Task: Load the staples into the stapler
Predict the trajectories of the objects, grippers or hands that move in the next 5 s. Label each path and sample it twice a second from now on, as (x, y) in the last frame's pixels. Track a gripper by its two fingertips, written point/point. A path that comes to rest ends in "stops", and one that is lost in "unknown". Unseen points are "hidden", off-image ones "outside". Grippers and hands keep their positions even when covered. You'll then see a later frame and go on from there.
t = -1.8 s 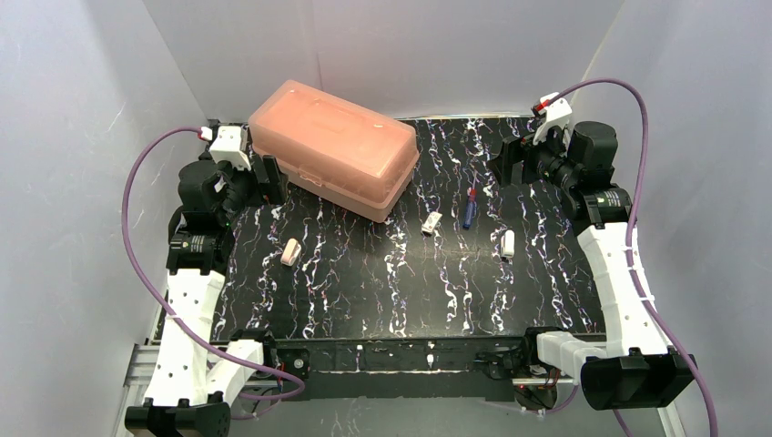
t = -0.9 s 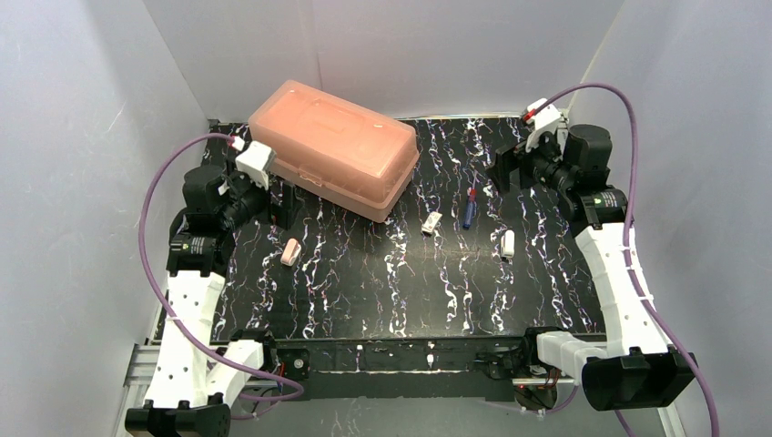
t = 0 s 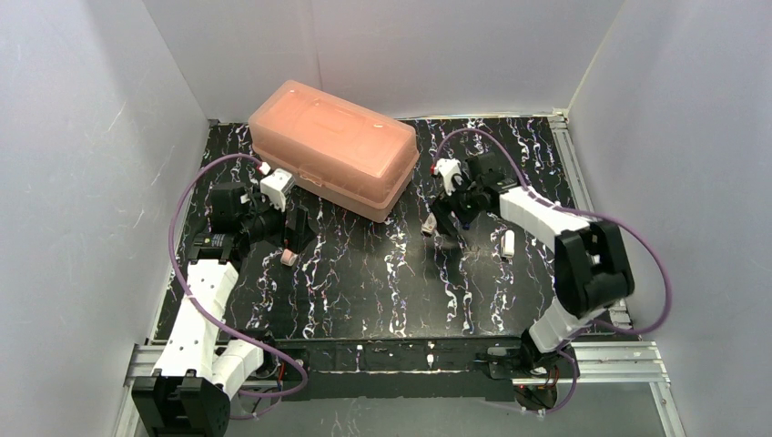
small staple box: (431, 222) (420, 233) (409, 244) (405, 250) (405, 250) stops
robot's left gripper: (287, 218)/(317, 233) (291, 216)/(319, 231) (293, 214)/(321, 229) (306, 218)/(330, 237) (361, 244)/(371, 268) (391, 236)/(402, 259) (397, 238)/(404, 253) (398, 247)/(403, 258) stops
robot's right gripper: (439, 229)/(458, 210) (426, 233)/(441, 215) (415, 249)/(428, 231) (409, 261)/(422, 240) (420, 251)/(429, 238) (425, 240)/(434, 234) (418, 243)/(426, 240) (417, 243)/(424, 241) stops

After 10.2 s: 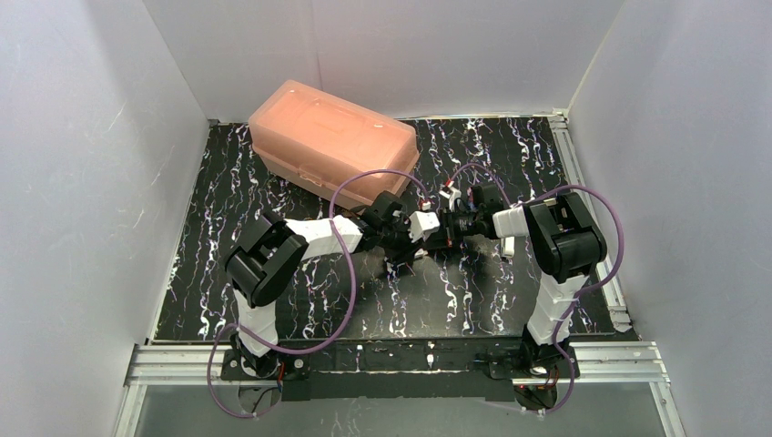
robot's left gripper: (408, 251)/(412, 260) (408, 252)/(411, 259) (408, 253)/(410, 261) (405, 254)/(408, 263) (402, 256)/(405, 266) (401, 256)/(405, 268) (399, 256)/(405, 272) (404, 254)/(409, 267) (405, 257)/(408, 265) (393, 254)/(403, 278) (392, 248)/(403, 275)
robot's right gripper: (423, 246)/(423, 246) (424, 246)/(424, 246) (425, 248)/(425, 248) (431, 245)/(431, 245) (436, 244)/(436, 244) (443, 246)/(443, 246) (444, 241)/(450, 239) (446, 238)/(453, 234) (446, 241)/(455, 236) (472, 224)/(494, 213) (494, 238)/(518, 229)

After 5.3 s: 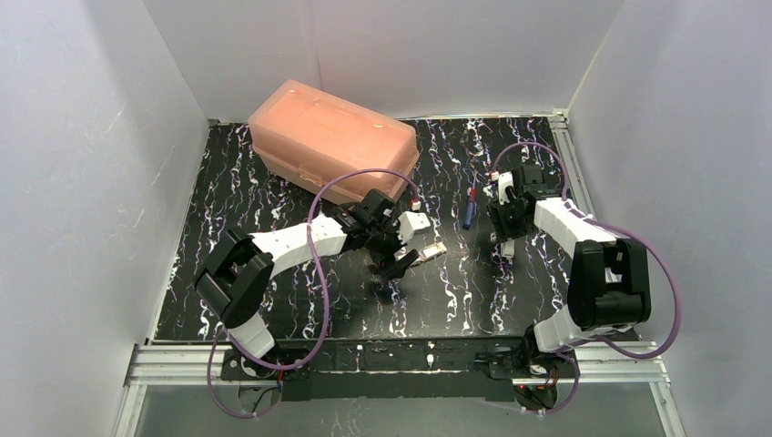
white stapler: (508, 244) (499, 246) (453, 225) (434, 222) (432, 220) (434, 219) (437, 219) (434, 233) (423, 264) (419, 289) (422, 289)
robot's left gripper: (391, 249)/(403, 276) (392, 248)/(403, 276) (422, 223)/(427, 252) (431, 225)/(432, 246) (428, 238)/(429, 245) (423, 227)/(425, 234) (422, 230)/(424, 237) (405, 236)/(413, 259) (363, 224)/(375, 252) (340, 227)/(355, 253) (335, 225)/(351, 250)
robot's right gripper: (500, 240)/(516, 235) (491, 242)/(498, 240) (440, 225)/(442, 219) (426, 230)/(427, 223) (426, 230)/(426, 223) (441, 212)/(442, 206) (444, 216)/(446, 211) (448, 220)/(449, 213) (429, 268)/(428, 260) (426, 282)/(425, 274) (427, 283)/(425, 275)

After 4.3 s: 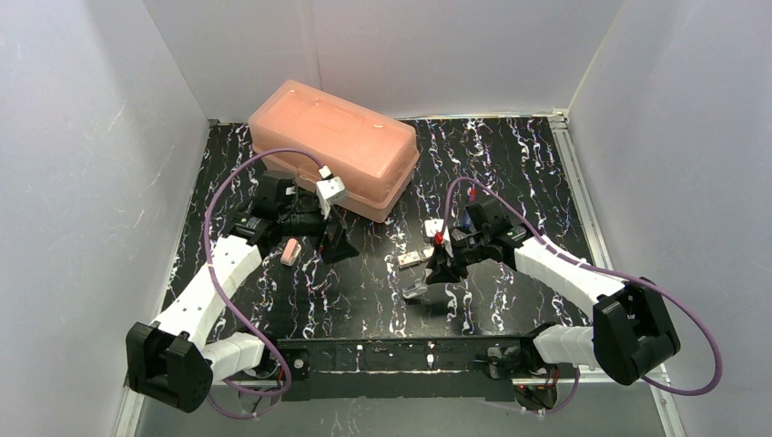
pink stapler: (291, 252) (291, 252) (291, 252) (291, 252) (291, 252) (291, 252) (291, 252) (297, 253) (341, 243) (368, 252) (371, 251)
robot's left gripper: (346, 224)/(360, 251) (336, 225)/(352, 251) (335, 225)/(351, 250) (332, 225)/(348, 250) (317, 222)/(339, 247) (284, 235)/(310, 254) (287, 241)/(302, 250) (296, 245)/(301, 249) (334, 231)/(337, 236) (369, 242)/(370, 248) (373, 238)/(375, 244)
robot's right gripper: (425, 280)/(424, 272) (426, 282)/(425, 274) (427, 284)/(426, 274) (429, 285)/(427, 270) (428, 278)/(427, 265) (421, 260)/(421, 245) (422, 262)/(422, 246) (423, 260)/(423, 244) (402, 261)/(400, 233) (384, 263)/(380, 235) (378, 258)/(376, 244)

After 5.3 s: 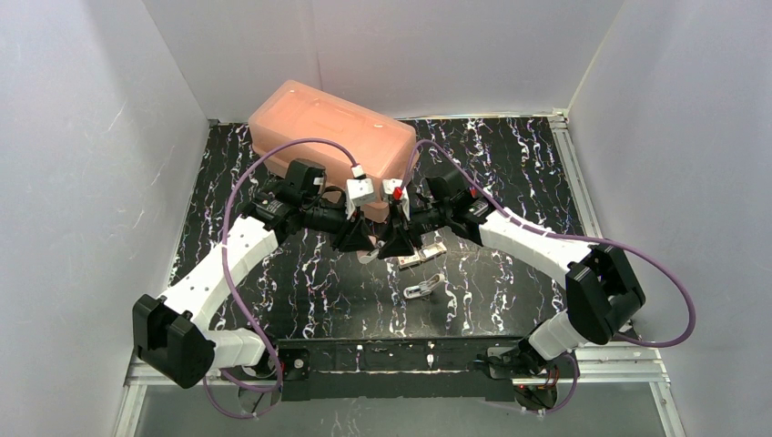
robot's left gripper: (373, 240)/(374, 247) (361, 225)/(363, 230) (356, 230)/(358, 236) (353, 239)/(355, 245) (365, 240)/(367, 245) (364, 243)/(367, 248) (359, 239)/(366, 251) (355, 234)/(365, 255) (353, 237)/(362, 262) stops
robot's right gripper: (376, 254)/(375, 245) (391, 243)/(391, 234) (392, 243)/(393, 232) (409, 255)/(411, 234) (418, 251)/(421, 230) (421, 249)/(425, 228) (422, 251)/(426, 230) (424, 250)/(430, 229) (427, 248)/(433, 230) (425, 252)/(432, 241) (426, 255)/(432, 247)

